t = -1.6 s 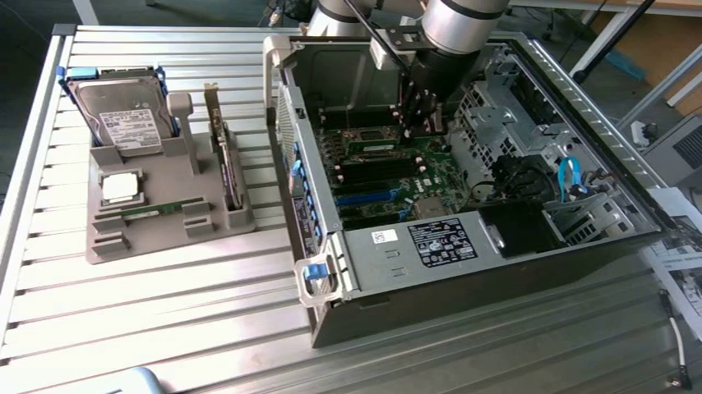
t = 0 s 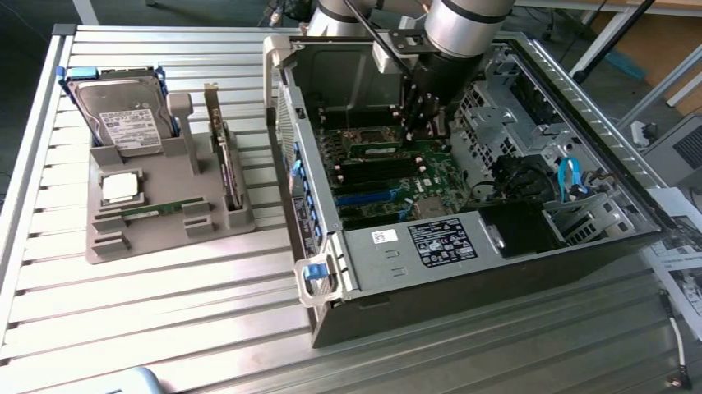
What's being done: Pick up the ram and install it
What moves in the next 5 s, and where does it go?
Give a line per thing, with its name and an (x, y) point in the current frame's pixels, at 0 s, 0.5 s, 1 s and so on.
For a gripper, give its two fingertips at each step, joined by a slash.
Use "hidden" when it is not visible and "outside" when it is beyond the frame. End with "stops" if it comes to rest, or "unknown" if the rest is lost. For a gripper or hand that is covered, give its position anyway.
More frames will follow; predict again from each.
green RAM stick: (386, 149) (386, 151) (385, 153) (385, 155) (384, 156) (384, 158) stops
gripper: (404, 143)/(405, 144) (404, 143)/(404, 144) (403, 146)/(403, 147) (402, 149)/(403, 150) (402, 151)/(402, 151) (402, 151)/(402, 152) (403, 153)/(403, 154) stops

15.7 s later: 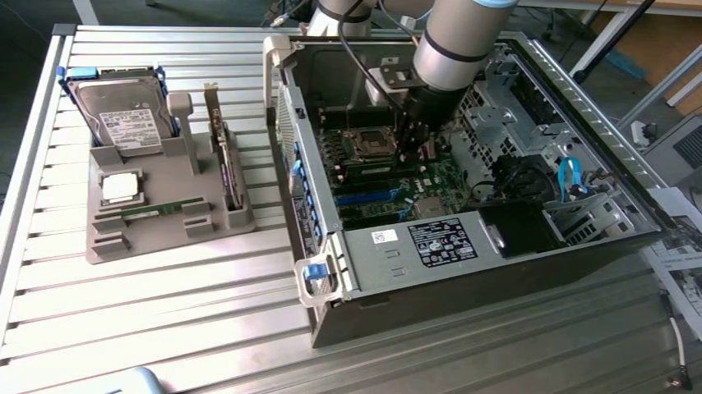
gripper: (398, 163)/(399, 164) (398, 163)/(398, 164) (398, 164)/(398, 165) (398, 164)/(398, 165) (397, 165)/(398, 166) (397, 165)/(398, 166) (396, 161)/(399, 169) (396, 161)/(399, 169) (398, 158)/(401, 166) (401, 152)/(404, 160) (404, 146)/(407, 154)

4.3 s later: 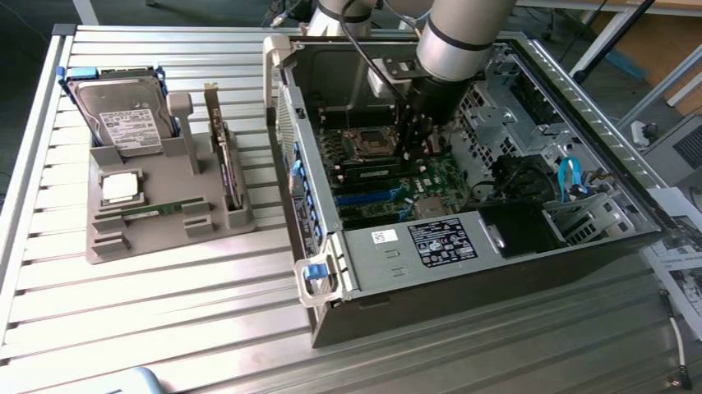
gripper: (399, 155)/(402, 163) (402, 148)/(406, 156) (406, 141)/(409, 149) (408, 136)/(412, 144) (411, 130)/(415, 138) (415, 123)/(418, 131) (417, 118)/(421, 126) stops

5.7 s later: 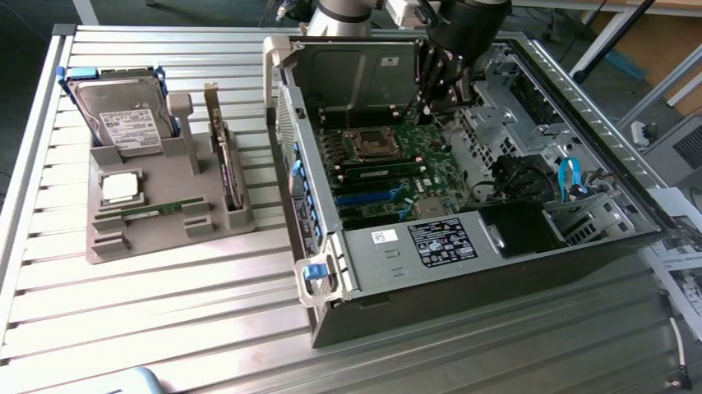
gripper: (420, 120)/(420, 120) (421, 120)/(422, 120) (433, 119)/(433, 120) (442, 119)/(442, 119) (448, 118)/(448, 118) (448, 119)/(448, 119) (446, 122)/(446, 123) (444, 127)/(444, 127) (441, 132)/(441, 132) (439, 136)/(439, 136) (437, 140)/(437, 140)

